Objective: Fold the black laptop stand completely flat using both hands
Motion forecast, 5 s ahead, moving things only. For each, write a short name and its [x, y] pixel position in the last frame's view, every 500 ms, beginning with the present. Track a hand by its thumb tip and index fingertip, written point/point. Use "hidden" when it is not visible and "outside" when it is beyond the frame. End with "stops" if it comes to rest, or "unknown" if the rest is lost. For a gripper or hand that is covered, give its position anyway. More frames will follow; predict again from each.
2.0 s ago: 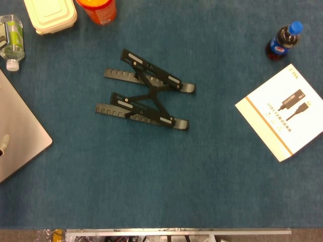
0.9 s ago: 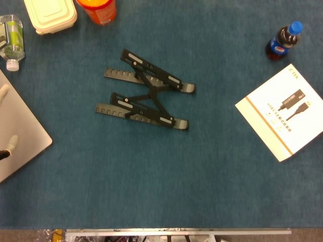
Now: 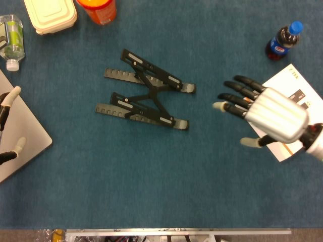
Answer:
black laptop stand: [146, 92] [146, 92] [146, 92] [146, 92] [146, 92] [146, 92] [146, 90] [151, 89] [158, 91] [161, 97] [162, 100]
left robot hand: [23, 138]/[19, 88] [21, 137]/[16, 86] [20, 135]/[13, 85] [13, 133]/[6, 83] [7, 132]/[0, 82] [7, 132]/[0, 81] [10, 130]/[2, 80] [22, 128]/[14, 78] [33, 128]/[30, 79] [48, 130]/[48, 80] [74, 135]/[77, 85]
right robot hand: [241, 141]/[213, 105] [204, 152]/[170, 122] [182, 154]/[146, 130] [167, 154]/[130, 133] [158, 155]/[120, 136] [155, 154]/[118, 137] [155, 147]/[120, 130] [172, 146]/[137, 126] [197, 152]/[163, 127] [209, 162]/[179, 134] [216, 171]/[187, 138]

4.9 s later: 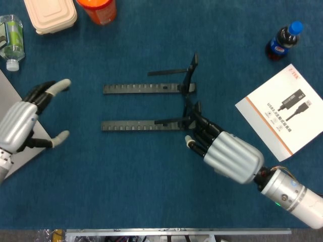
black laptop stand: [162, 99] [163, 101] [163, 101] [163, 101] [163, 101] [168, 104] [177, 107] [183, 109] [184, 109] [184, 109] [188, 110]
left robot hand: [68, 132]/[70, 81] [96, 146]/[109, 99] [111, 153]/[130, 108] [104, 149]/[123, 104] [87, 145]/[102, 98] [82, 144]/[95, 96] [85, 144]/[98, 96] [87, 144]/[100, 96] [83, 144]/[95, 97] stops
right robot hand: [216, 170]/[187, 138] [218, 172]/[190, 140] [218, 176]/[189, 144] [209, 182]/[178, 154] [194, 167]/[164, 141] [201, 156]/[172, 130] [215, 152]/[188, 124] [221, 150]/[194, 122] [207, 166]/[176, 133] [205, 179]/[176, 141] [213, 178]/[188, 137]

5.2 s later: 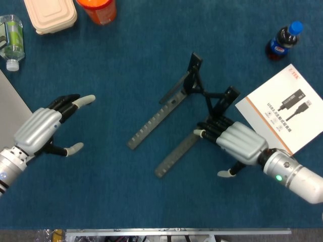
black laptop stand: [190, 110] [197, 110] stops
left robot hand: [83, 145]/[94, 97] [82, 144]/[94, 97] [78, 144]/[89, 96] [75, 144]/[85, 97] [73, 146]/[83, 98] [74, 146]/[83, 98] [69, 146]/[78, 98] [67, 146]/[75, 98] [69, 146]/[78, 98] [68, 144]/[75, 95] [70, 142]/[78, 94]
right robot hand: [219, 174]/[194, 132] [218, 168]/[194, 125] [196, 172]/[170, 127] [178, 161]/[153, 116] [180, 147]/[161, 102] [183, 146]/[165, 102] [173, 154]/[154, 110] [169, 144]/[154, 100] [176, 140]/[165, 96] [175, 154]/[156, 109] [185, 146]/[163, 94]

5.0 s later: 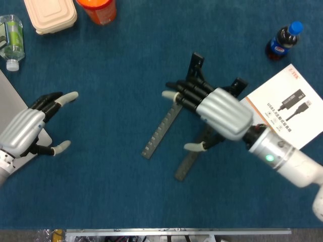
black laptop stand: [197, 109] [197, 109] [197, 109] [193, 115] [187, 124] [184, 129] [184, 129] [184, 129] [184, 129] [182, 128] [178, 125]
left robot hand: [70, 142]/[78, 94] [71, 141]/[79, 93] [74, 144]/[82, 97] [72, 144]/[80, 97] [74, 144]/[82, 97] [75, 144]/[84, 97] [86, 151]/[100, 106] [97, 158]/[118, 115] [87, 158]/[104, 114] [79, 158]/[95, 113] [72, 157]/[86, 111]
right robot hand: [185, 146]/[163, 94] [205, 127]/[191, 68] [228, 125]/[223, 64] [220, 144]/[208, 85] [208, 176]/[185, 120] [210, 172]/[186, 116] [226, 146]/[198, 102] [227, 143]/[194, 105] [229, 140]/[194, 107] [219, 134]/[183, 104] [207, 128]/[170, 99]

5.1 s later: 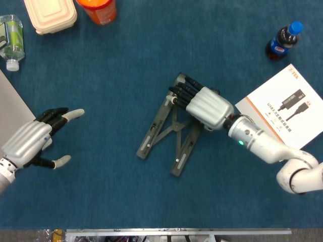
black laptop stand: [177, 125] [164, 121] [161, 120] stops
left robot hand: [70, 157]/[84, 111] [74, 147]/[89, 102] [98, 137]/[120, 98] [118, 126]/[144, 90] [124, 116]/[146, 80] [125, 115]/[144, 79] [124, 119]/[142, 82] [125, 122]/[143, 85] [128, 125]/[147, 88] [131, 127]/[149, 91] [132, 129]/[150, 92]
right robot hand: [205, 127]/[168, 98] [192, 118]/[156, 87] [197, 124]/[161, 94] [202, 132]/[165, 106] [198, 133]/[161, 112] [194, 131]/[157, 111] [192, 128]/[157, 108] [191, 125]/[156, 103] [188, 124]/[153, 102] [185, 123]/[150, 101] [183, 122]/[148, 100]

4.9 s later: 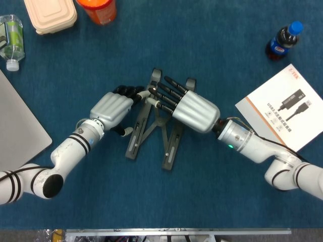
left robot hand: [132, 129]/[150, 92] [132, 128]/[149, 91] [130, 126]/[147, 89] [127, 125]/[144, 88] [132, 131]/[150, 93] [133, 136]/[152, 97] [123, 126]/[142, 86] [108, 115]/[124, 72] [93, 107]/[102, 59] [88, 105]/[96, 57] [85, 104]/[92, 55]
right robot hand: [183, 122]/[148, 100] [183, 122]/[147, 100] [182, 121]/[147, 99] [182, 121]/[147, 98] [181, 121]/[146, 98] [179, 120]/[143, 97] [179, 121]/[142, 96] [182, 128]/[142, 101] [187, 130]/[142, 109] [181, 134]/[134, 119] [174, 135]/[126, 123]

